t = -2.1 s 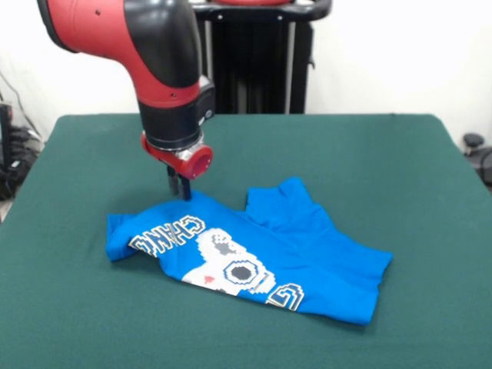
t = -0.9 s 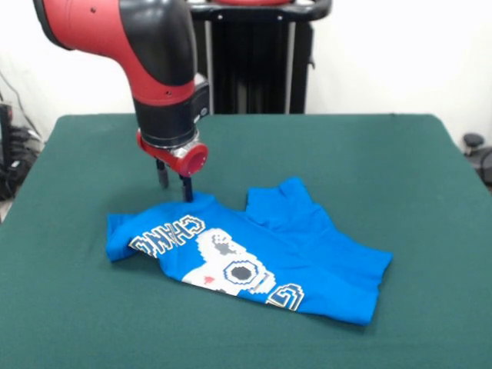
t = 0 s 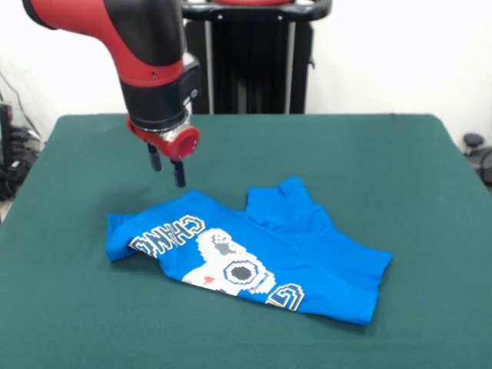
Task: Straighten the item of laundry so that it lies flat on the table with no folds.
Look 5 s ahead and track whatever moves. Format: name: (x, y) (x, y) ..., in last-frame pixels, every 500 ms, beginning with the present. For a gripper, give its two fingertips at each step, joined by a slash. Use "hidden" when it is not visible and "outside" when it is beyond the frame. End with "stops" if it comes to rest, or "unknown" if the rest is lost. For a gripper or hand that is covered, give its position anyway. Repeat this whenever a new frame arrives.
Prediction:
gripper: (178, 186)/(161, 173) (176, 185)/(159, 172) (177, 185)/(160, 173) (179, 185)/(162, 173) (180, 186)/(163, 173) (185, 187)/(168, 175) (188, 190)/(170, 178) (181, 195)/(163, 183) (181, 196)/(163, 183) (187, 196)/(169, 184) (188, 197)/(169, 184)

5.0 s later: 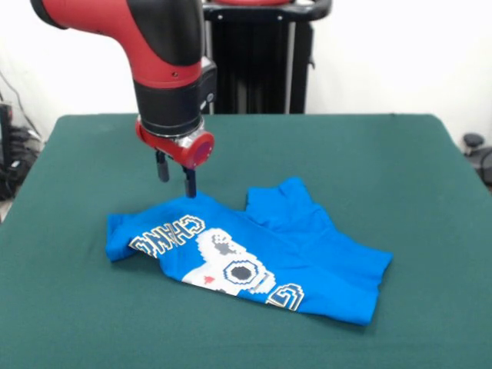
gripper: (188, 197)/(169, 184) (188, 197)/(169, 184) (188, 197)/(169, 185) (185, 200)/(166, 188) (182, 202)/(162, 189) (181, 201)/(161, 189) (178, 205)/(158, 192) (178, 206)/(158, 193) (187, 207)/(166, 195) stops

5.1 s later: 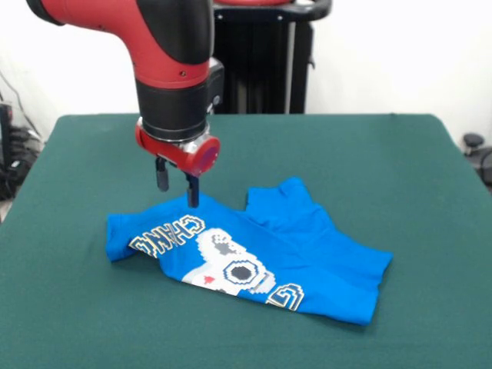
gripper: (190, 206)/(169, 194) (196, 197)/(176, 185) (204, 194)/(184, 182) (205, 195)/(185, 184) (201, 198)/(181, 186) (200, 197)/(180, 185) (199, 198)/(179, 187) (195, 202)/(176, 190) (189, 206)/(171, 195) (197, 209)/(179, 197) (205, 208)/(187, 197)

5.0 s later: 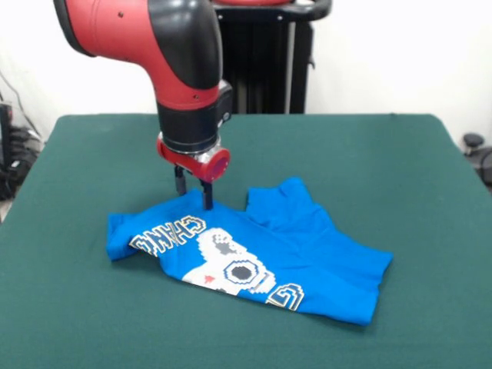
gripper: (205, 208)/(187, 197) (204, 208)/(186, 197) (204, 208)/(186, 197) (204, 208)/(187, 197) (197, 202)/(197, 202) (196, 202)/(196, 202) (198, 204)/(192, 200) (204, 206)/(186, 195) (206, 193)/(194, 185) (199, 188)/(199, 188) (192, 185)/(191, 184)

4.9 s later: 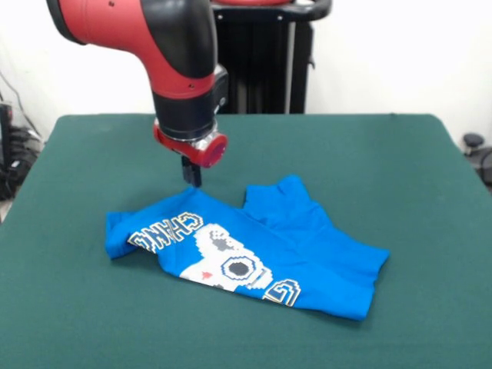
gripper: (193, 185)/(192, 185) (198, 192)/(178, 181) (195, 195)/(176, 184) (192, 200)/(173, 189) (192, 201)/(172, 190) (191, 199)/(172, 188) (193, 193)/(175, 182) (196, 190)/(178, 179) (196, 189)/(178, 179) (195, 189)/(176, 179) (192, 190)/(174, 180)

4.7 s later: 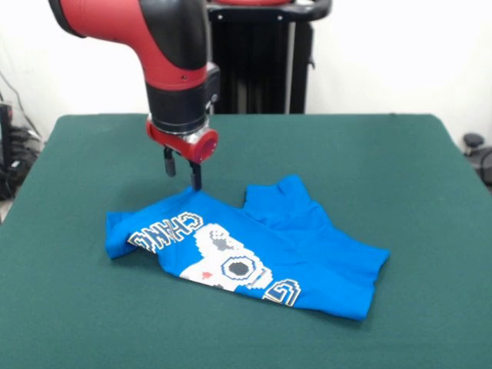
gripper: (194, 189)/(176, 179) (190, 193)/(172, 182) (189, 195)/(170, 184) (189, 195)/(170, 185) (172, 196)/(172, 196) (170, 200)/(170, 200) (184, 204)/(164, 195) (182, 204)/(163, 194) (177, 201)/(158, 191) (179, 199)/(159, 190) (179, 196)/(161, 187)

